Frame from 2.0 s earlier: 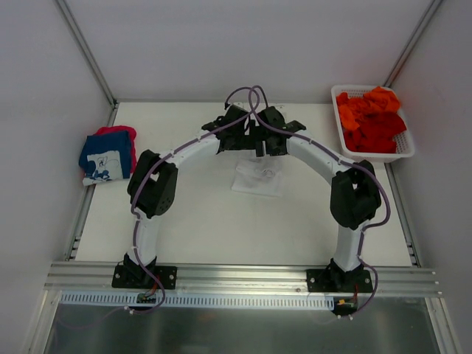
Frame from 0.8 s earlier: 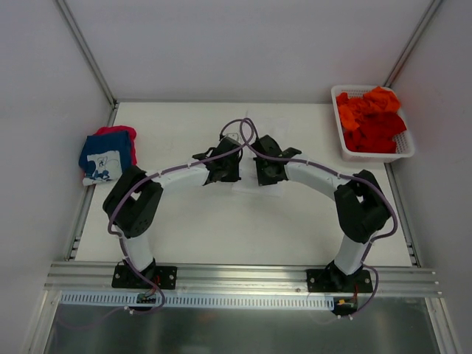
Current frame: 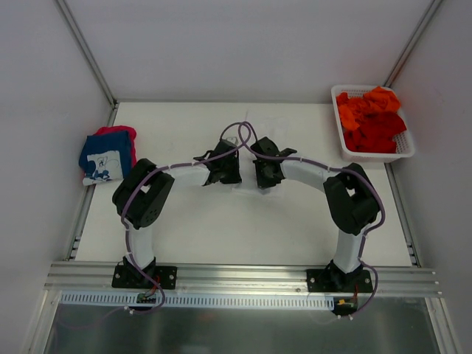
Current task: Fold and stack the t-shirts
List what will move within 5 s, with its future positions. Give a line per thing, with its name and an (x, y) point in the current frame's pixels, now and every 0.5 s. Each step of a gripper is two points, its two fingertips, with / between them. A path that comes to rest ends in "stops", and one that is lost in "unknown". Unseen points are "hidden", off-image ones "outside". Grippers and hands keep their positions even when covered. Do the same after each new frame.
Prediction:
white t-shirt: (262, 155) (244, 166) (243, 185) stops
robot's left gripper: (241, 181)/(242, 181) (239, 200)/(240, 200) (227, 219)/(228, 219) (218, 221)/(219, 221) (221, 222)/(222, 222) (223, 223)/(224, 224) stops
robot's right gripper: (263, 187)/(263, 187) (257, 198)/(257, 198) (255, 223)/(255, 223) (263, 226)/(263, 226) (251, 225)/(273, 219) (248, 219)/(271, 213) (256, 214)/(260, 213) (257, 202)/(257, 202) (254, 187)/(254, 187) (249, 171)/(265, 168) (260, 174)/(260, 174)

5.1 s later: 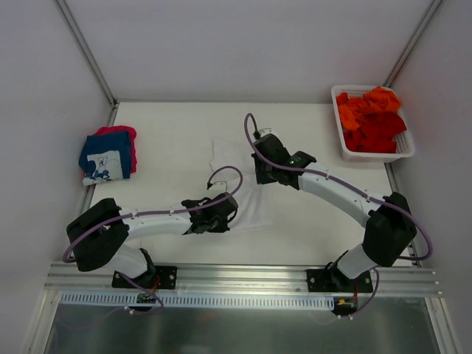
robot's left gripper: (224, 226)/(225, 226) (230, 203)/(231, 203) (228, 188)/(230, 188) (238, 190)/(239, 190) (227, 190)/(228, 190) (222, 191)/(223, 191) (213, 183)/(235, 183) (213, 222)/(233, 224) (219, 222)/(236, 223) (237, 224)/(250, 225) (237, 226)/(245, 227)
robot's right gripper: (260, 177)/(260, 177) (257, 190)/(257, 190) (251, 187)/(251, 187) (252, 184)/(252, 184) (265, 178)/(265, 178) (268, 177)/(268, 177) (270, 162)/(292, 160) (282, 208)/(304, 208) (274, 215)/(295, 216) (261, 205)/(279, 207) (265, 208)/(281, 210)

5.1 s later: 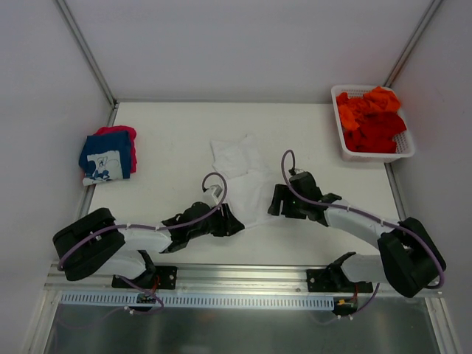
robot's left gripper: (237, 225)/(244, 225) (231, 224)/(240, 225) (226, 196)/(233, 197) (223, 197)/(246, 204) (214, 213)/(236, 215) (235, 216)/(249, 213) (232, 223)/(247, 220) (222, 224)/(240, 221) (230, 230)/(246, 226) (235, 230)/(248, 225) (243, 228)/(254, 222)
robot's right gripper: (269, 211)/(286, 213) (280, 217)/(299, 219) (281, 199)/(304, 196) (277, 210)/(300, 204) (278, 209)/(302, 207) (272, 207)/(294, 209) (267, 207)/(288, 209) (264, 206)/(285, 208) (267, 210)/(288, 211) stops

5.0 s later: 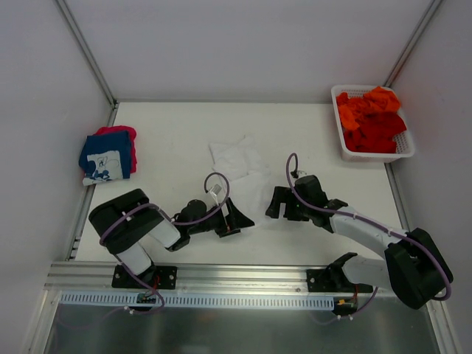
robot's left gripper: (243, 228)/(254, 222) (244, 228)/(255, 221) (254, 233)/(266, 227) (253, 229)/(261, 226) (252, 231)/(255, 230) (251, 232)/(252, 232) (235, 231)/(257, 229) (240, 235)/(260, 231) (249, 238)/(268, 234) (256, 256)/(276, 253) (261, 256)/(283, 251)
robot's right gripper: (266, 213)/(287, 214) (264, 214)/(284, 215) (262, 214)/(282, 215) (272, 216)/(289, 217) (275, 218)/(285, 219) (278, 220)/(279, 220) (271, 218)/(283, 219) stops

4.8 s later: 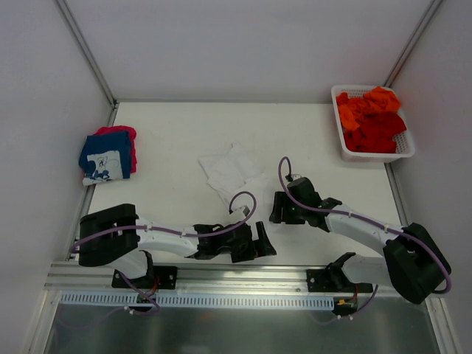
white t-shirt: (244, 188) (244, 188) (244, 188) (243, 188) (242, 188) (242, 188) (242, 188) (242, 189) (241, 190) (234, 191) (226, 192)
robot's left gripper: (253, 256)/(275, 252) (271, 259)/(294, 255) (263, 254)/(286, 249) (249, 238)/(272, 230) (239, 238)/(261, 229) (239, 237)/(261, 228) (246, 237)/(268, 228) (254, 238)/(274, 228) (236, 233)/(237, 233) (228, 223)/(230, 223) (209, 219)/(210, 219)
robot's right gripper: (270, 219)/(284, 219) (270, 218)/(285, 218) (271, 218)/(286, 219) (270, 219)/(289, 219) (271, 217)/(290, 217) (270, 218)/(289, 217) (270, 218)/(289, 217) (270, 218)/(289, 217) (278, 221)/(278, 221) (254, 220)/(254, 220) (227, 233)/(227, 233)

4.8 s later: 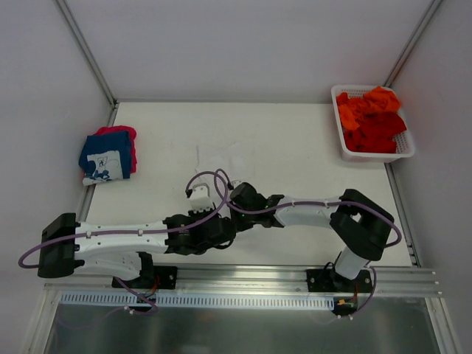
robot's left gripper: (218, 218)/(219, 218) (201, 220)/(202, 219) (192, 235)/(194, 234) (192, 240)/(194, 239) (192, 242)/(209, 232) (195, 242)/(210, 231) (202, 244)/(216, 234) (207, 244)/(220, 235) (207, 242)/(220, 233) stops
robot's right gripper: (232, 229)/(232, 229) (231, 233)/(233, 232) (245, 225)/(261, 219) (250, 235)/(268, 229) (248, 232)/(266, 228) (252, 233)/(270, 231) (258, 233)/(277, 232) (258, 233)/(277, 232) (257, 234)/(276, 233) (243, 230)/(259, 230) (237, 229)/(252, 230)

